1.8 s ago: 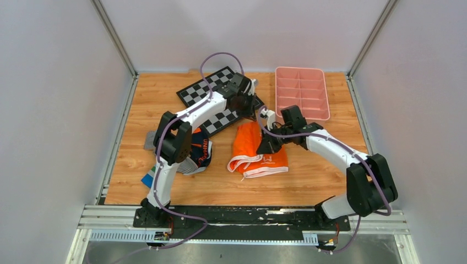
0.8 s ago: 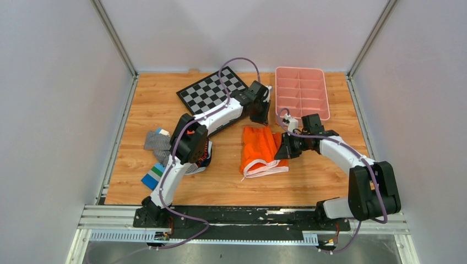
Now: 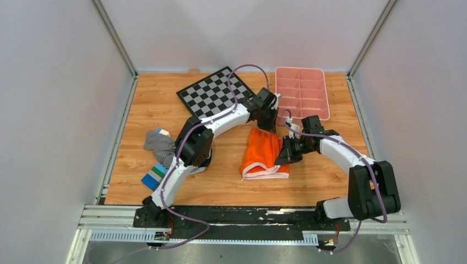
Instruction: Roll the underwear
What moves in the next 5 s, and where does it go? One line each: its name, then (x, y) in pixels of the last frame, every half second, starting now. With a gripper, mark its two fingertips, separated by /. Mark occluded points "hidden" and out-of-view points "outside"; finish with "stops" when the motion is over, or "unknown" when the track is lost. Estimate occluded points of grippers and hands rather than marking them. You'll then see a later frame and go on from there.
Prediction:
robot's left gripper: (276, 132)/(276, 132) (279, 131)/(279, 131) (283, 133)/(283, 133) (284, 136)/(284, 136) (285, 138)/(285, 138) (287, 138)/(287, 138) (287, 139)/(287, 139) (287, 141)/(287, 141) (289, 141)/(289, 141) (289, 142)/(294, 142) (269, 137)/(273, 138)
robot's right gripper: (275, 163)/(275, 163) (273, 162)/(274, 162) (278, 167)/(278, 167) (281, 167)/(282, 167) (281, 167)/(282, 167) (284, 168)/(284, 168) (285, 171)/(286, 171) (286, 171)/(286, 171) (286, 172)/(287, 172) (295, 154)/(303, 158) (289, 139)/(290, 140)

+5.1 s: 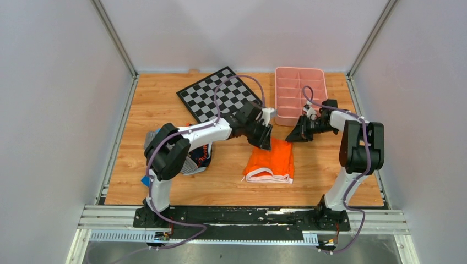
robot's left gripper: (268, 148)/(271, 149) (282, 160)/(284, 163) (283, 166)/(285, 169) (285, 173)/(287, 176) (291, 177)/(293, 181) (289, 170)/(292, 177) (258, 169)/(259, 170) (257, 174)/(257, 174) (255, 173)/(256, 175) (265, 140)/(265, 141) (265, 143)/(265, 143)

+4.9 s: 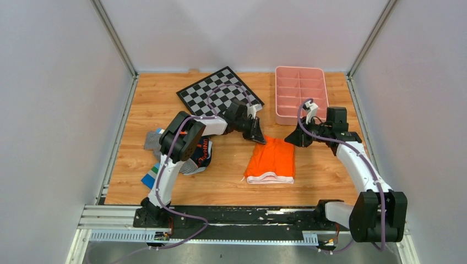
orange underwear with white waistband: (272, 160) (272, 160) (272, 160) (272, 160) (272, 160) (271, 160) (271, 160) (271, 160) (271, 160) (270, 160) (262, 158)
robot's left gripper: (265, 143)/(265, 143) (264, 138)/(266, 138) (252, 163)/(252, 163) (249, 168)/(250, 168) (244, 167)/(246, 167) (252, 172)/(253, 172) (248, 175)/(250, 175) (246, 168)/(250, 170) (239, 166)/(245, 169) (244, 173)/(246, 173) (236, 163)/(236, 163)
robot's right gripper: (285, 139)/(286, 139) (281, 142)/(282, 141) (260, 150)/(261, 149) (256, 153)/(256, 153) (254, 154)/(255, 154) (253, 145)/(254, 145) (256, 145)/(256, 145) (263, 135)/(264, 134) (281, 138)/(284, 136) (285, 142)/(288, 139) (285, 142)/(289, 140)

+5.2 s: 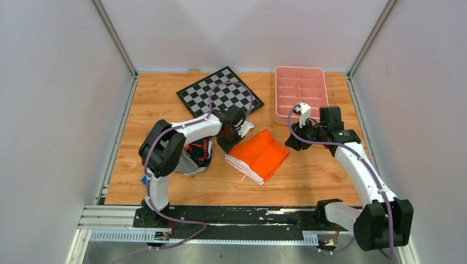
robot's left gripper: (228, 152)/(228, 152) (226, 128)/(232, 136) (233, 150)/(239, 151) (235, 156)/(238, 156) (235, 148)/(237, 149) (234, 144)/(238, 147) (224, 142)/(229, 151) (210, 129)/(221, 138) (211, 133)/(222, 143) (214, 136)/(223, 147) (223, 151)/(225, 164)
robot's right gripper: (285, 143)/(289, 141) (285, 149)/(287, 144) (269, 138)/(270, 135) (261, 142)/(262, 142) (269, 148)/(270, 148) (271, 135)/(274, 135) (281, 154)/(283, 145) (278, 170)/(276, 163) (277, 170)/(276, 164) (275, 168)/(274, 166) (270, 165)/(270, 165)

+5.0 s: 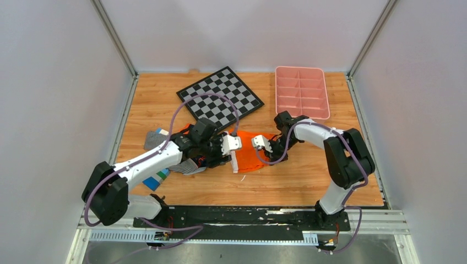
robot's left gripper: (222, 150)/(225, 163) (235, 166)/(233, 176) (230, 166)/(227, 176) (232, 168)/(229, 173) (230, 168)/(230, 168) (237, 163)/(237, 163) (240, 162)/(240, 162) (244, 145)/(244, 145) (245, 137)/(245, 137) (246, 136)/(246, 136) (244, 133)/(244, 133)
robot's right gripper: (270, 165)/(270, 165) (268, 173)/(268, 173) (268, 175)/(268, 175) (268, 175)/(268, 175) (271, 174)/(271, 174) (275, 171)/(275, 170) (280, 169)/(280, 169) (282, 156)/(282, 156) (282, 150)/(282, 150) (282, 148)/(282, 148) (282, 142)/(282, 141)

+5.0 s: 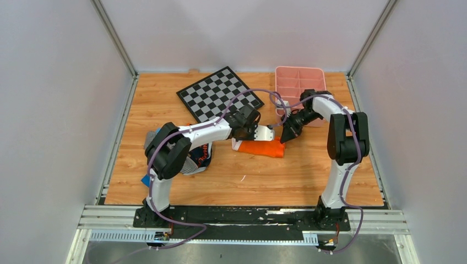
robot's left gripper: (244, 134)/(244, 134) (245, 132)/(245, 132) (244, 128)/(244, 132) (240, 119)/(243, 128) (240, 146)/(245, 150) (241, 151)/(247, 151) (239, 142)/(246, 142) (233, 137)/(240, 140) (264, 152)/(267, 162) (264, 157)/(267, 167) (266, 156)/(270, 166)
robot's right gripper: (282, 142)/(282, 141) (281, 142)/(281, 142) (281, 142)/(283, 140) (280, 137)/(285, 132) (276, 141)/(280, 135) (277, 142)/(279, 139) (274, 153)/(276, 152) (270, 152)/(275, 149) (295, 131)/(302, 129) (311, 123)/(319, 123) (311, 122)/(319, 122)

